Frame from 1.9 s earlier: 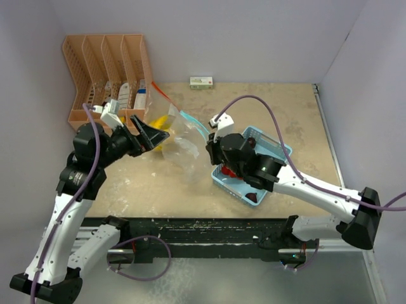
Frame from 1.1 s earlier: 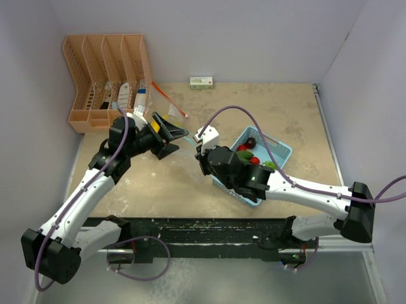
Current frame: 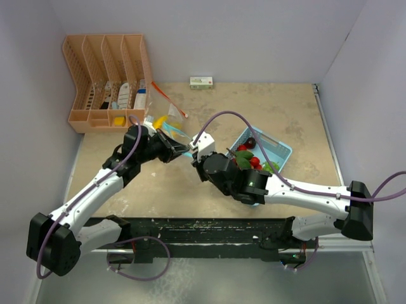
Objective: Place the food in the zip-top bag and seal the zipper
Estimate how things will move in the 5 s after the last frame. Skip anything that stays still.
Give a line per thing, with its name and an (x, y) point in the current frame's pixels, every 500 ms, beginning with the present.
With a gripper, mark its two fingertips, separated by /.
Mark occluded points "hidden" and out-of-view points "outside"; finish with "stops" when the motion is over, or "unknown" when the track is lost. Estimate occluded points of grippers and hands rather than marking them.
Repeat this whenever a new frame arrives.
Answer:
light blue basket: (252, 165) (252, 165) (252, 165) (252, 165) (252, 165) (252, 165) (252, 165) (252, 165) (252, 165) (255, 162) (259, 158)
green grapes: (266, 175) hidden (266, 175) (266, 175) (266, 175) (266, 175) (266, 175) (266, 175) (266, 175) (270, 171) (275, 166)
dark purple fruit: hidden (251, 197) (251, 197) (251, 197) (251, 197) (251, 197) (251, 197) (251, 197) (251, 197) (259, 193) (268, 188)
robot's left gripper: (188, 148)/(188, 148) (182, 152)/(182, 152) (182, 149)/(182, 149) (180, 154)/(180, 154) (179, 160)/(179, 160) (157, 163)/(157, 163) (161, 158)/(161, 158) (164, 156)/(164, 156) stops
robot's right gripper: (195, 159)/(195, 159) (191, 153)/(208, 143) (176, 160)/(191, 150) (181, 154)/(189, 148) (197, 143)/(198, 143) (207, 150)/(212, 149) (201, 151)/(217, 144) (230, 147)/(245, 147) (226, 151)/(241, 150) (237, 148)/(238, 148) (237, 146)/(238, 146)

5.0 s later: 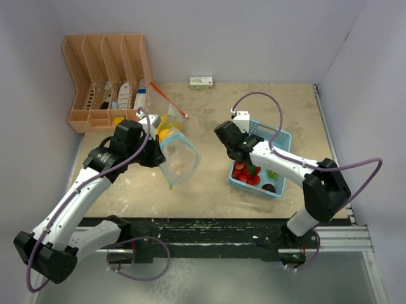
bunch of red fruit with leaves: (246, 170) (248, 173) (250, 175) (250, 175) (251, 175) (250, 174) (249, 171) (248, 156) (205, 150) (185, 150) (186, 157)
robot's right gripper: (237, 145)/(239, 146) (228, 149)/(237, 149) (234, 152)/(236, 152) (234, 149)/(246, 149) (237, 161)/(250, 160) (237, 167)/(251, 165) (243, 163)/(251, 163) (245, 143)/(253, 143) (208, 136)/(215, 132) (183, 142)/(188, 138) (184, 146)/(190, 144)

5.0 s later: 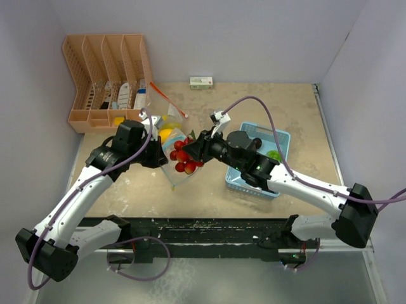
clear bag with blue zipper: (180, 158) (178, 163) (175, 165) (172, 164) (171, 164) (171, 163) (170, 162) (170, 162) stops
bunch of red fruit with leaves: (186, 156) (184, 166) (181, 174) (176, 175) (176, 174) (176, 173) (176, 173) (176, 172) stops
robot's left gripper: (168, 161)/(168, 161) (169, 160)/(169, 160) (170, 160)/(170, 160) (170, 159)/(170, 159) (170, 156)/(170, 156) (170, 156)/(170, 156) (171, 156)/(171, 156) (172, 155)/(172, 155) (174, 152)/(174, 152) (175, 153)/(175, 153) (173, 142)/(173, 142)
robot's right gripper: (183, 146)/(189, 144) (174, 150)/(181, 147) (181, 147)/(198, 140) (204, 170)/(213, 168) (197, 177)/(207, 175) (182, 175)/(192, 173) (176, 173)/(186, 171) (173, 170)/(173, 170) (165, 163)/(165, 163) (188, 155)/(194, 154) (203, 176)/(211, 175)

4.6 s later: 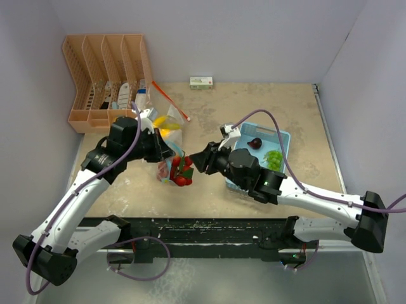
clear bag with blue zipper: (169, 161) (167, 160) (166, 160) (165, 159) (163, 159) (162, 158) (161, 157) (159, 156) (158, 154) (160, 152) (158, 157)
bunch of red fruit with leaves: (176, 170) (175, 169) (175, 167) (175, 166) (175, 164) (174, 163) (174, 161) (172, 160) (166, 159) (174, 156) (175, 161)
robot's left gripper: (175, 153)/(175, 153) (173, 141)/(173, 141) (174, 140)/(174, 140) (173, 139)/(173, 139) (174, 139)/(174, 139) (174, 139)/(174, 139) (174, 140)/(174, 140) (175, 140)/(175, 140) (176, 138)/(176, 138) (176, 138)/(176, 138) (170, 150)/(170, 150)
robot's right gripper: (190, 156)/(196, 154) (204, 175)/(212, 175) (192, 171)/(200, 171) (180, 154)/(186, 152) (189, 161)/(195, 159) (202, 164)/(208, 163) (199, 160)/(205, 160) (185, 162)/(190, 161) (175, 161)/(179, 158) (179, 154)/(179, 154) (197, 151)/(197, 151)

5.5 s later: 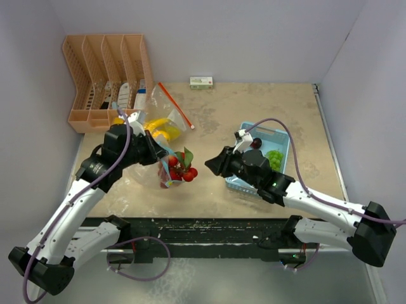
clear bag with blue zipper: (154, 166) (154, 165) (155, 164) (155, 163) (155, 162) (156, 161) (156, 160) (156, 160) stops
bunch of red fruit with leaves: (178, 168) (178, 167) (177, 165) (177, 164) (176, 163) (176, 161) (175, 160) (175, 159) (174, 158) stops
robot's left gripper: (167, 152)/(167, 152) (168, 129)/(168, 129) (169, 125)/(169, 125) (169, 126)/(169, 126) (172, 134)/(172, 134) (178, 135)/(178, 135) (181, 136)/(181, 136) (175, 137)/(175, 137) (173, 136)/(173, 136) stops
robot's right gripper: (205, 163)/(210, 162) (203, 166)/(212, 166) (196, 164)/(204, 165) (188, 148)/(193, 150) (184, 141)/(188, 142) (176, 150)/(180, 150) (167, 159)/(171, 158) (188, 154)/(197, 153) (197, 156)/(209, 156) (190, 169)/(198, 173) (181, 161)/(186, 168)

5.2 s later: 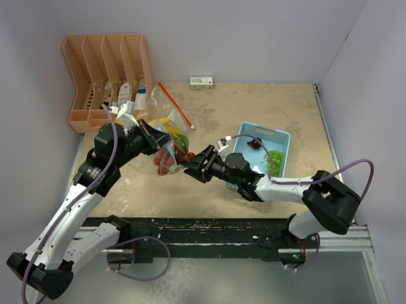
clear bag with blue zipper: (157, 156) (160, 157) (163, 157) (165, 158) (168, 158) (171, 158) (173, 159) (176, 159) (179, 159) (181, 160) (184, 160)
bunch of red fruit with leaves: (173, 155) (175, 155) (176, 156) (178, 156) (179, 157) (181, 158) (182, 158) (184, 159) (185, 160) stops
robot's left gripper: (172, 135)/(172, 135) (173, 134)/(173, 134) (168, 139)/(168, 139) (171, 145)/(171, 145) (176, 132)/(176, 132) (173, 156)/(173, 156) (172, 153)/(172, 153) stops
robot's right gripper: (180, 163)/(184, 170) (178, 163)/(179, 165) (189, 151)/(189, 151) (209, 136)/(209, 136) (210, 144)/(210, 144) (209, 161)/(209, 161) (204, 145)/(221, 141) (193, 128)/(201, 126) (184, 131)/(190, 129) (180, 146)/(184, 145) (180, 162)/(183, 161)

